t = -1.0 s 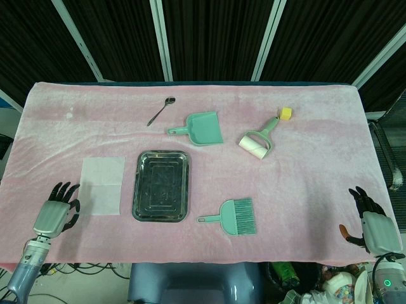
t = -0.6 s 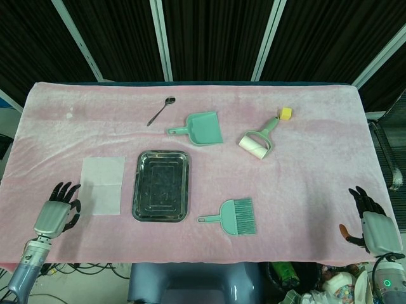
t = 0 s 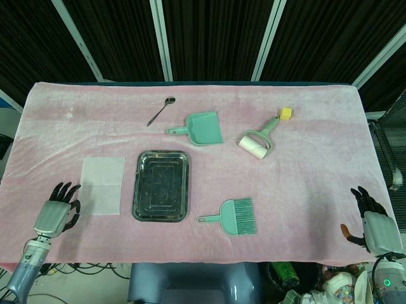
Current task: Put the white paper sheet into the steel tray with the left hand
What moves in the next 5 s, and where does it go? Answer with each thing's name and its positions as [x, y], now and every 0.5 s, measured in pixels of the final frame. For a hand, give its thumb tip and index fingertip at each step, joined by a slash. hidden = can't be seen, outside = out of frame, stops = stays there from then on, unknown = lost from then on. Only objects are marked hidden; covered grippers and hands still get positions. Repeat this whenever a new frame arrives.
white paper sheet: [101, 186] [103, 184] [104, 172] [113, 145] [141, 134] [149, 157] [155, 184] [169, 186] [167, 184] [169, 181] [167, 180]
left robot hand: [79, 215]/[79, 212] [80, 213]/[80, 210] [79, 187]/[79, 185] [101, 122]/[100, 119] [126, 122]/[126, 118] [123, 161]/[124, 158] [126, 194]/[127, 192] [143, 205]/[143, 201] [144, 207]/[145, 204] stops

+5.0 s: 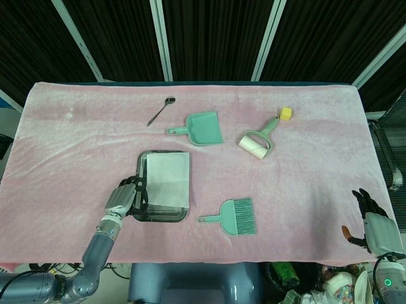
left robot hand: [147, 205]/[147, 202] [143, 207]/[143, 204] [143, 208]/[144, 205] [145, 210]/[146, 207] [145, 214]/[147, 206] [146, 213]/[149, 201] [155, 200]/[163, 185] [162, 200]/[171, 187] [162, 203]/[172, 190] [160, 205]/[170, 193] [159, 206]/[169, 195]

